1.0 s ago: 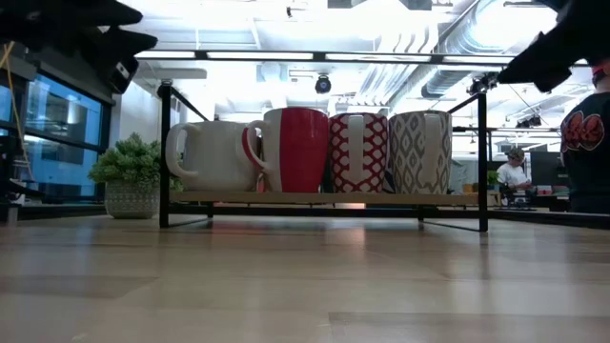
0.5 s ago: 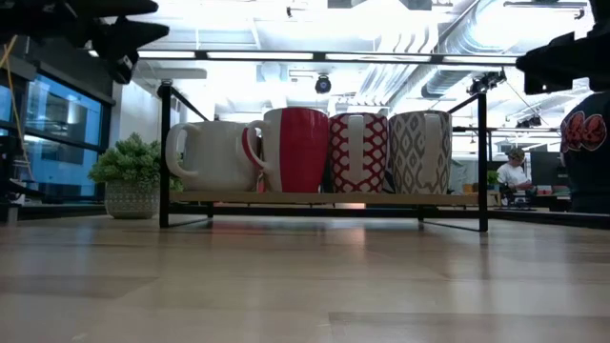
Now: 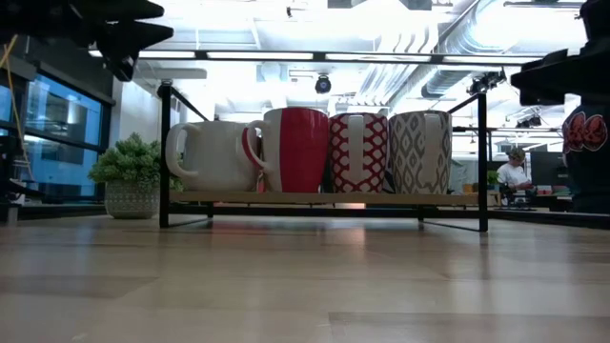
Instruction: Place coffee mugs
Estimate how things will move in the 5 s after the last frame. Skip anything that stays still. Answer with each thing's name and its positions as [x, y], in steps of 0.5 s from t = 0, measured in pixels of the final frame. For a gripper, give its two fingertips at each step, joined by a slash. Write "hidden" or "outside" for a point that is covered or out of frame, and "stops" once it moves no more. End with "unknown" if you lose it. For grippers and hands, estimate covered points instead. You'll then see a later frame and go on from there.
robot's left gripper: [170, 30]/[161, 14] [165, 18]/[154, 2] [102, 4]/outside [108, 19]/[85, 8] [120, 36]/[100, 27] [138, 64]/[124, 59] [162, 102]/[155, 100] [163, 109]/[156, 108] stops
robot's right gripper: [524, 94]/[507, 96] [517, 96]/[502, 99] [517, 97]/[502, 99] [517, 97]/[502, 99] [517, 97]/[502, 99] [517, 97]/[502, 99] [517, 97]/[502, 99] [517, 97]/[502, 99] [517, 97]/[502, 99] [489, 106]/[480, 105] [511, 93]/[495, 99]

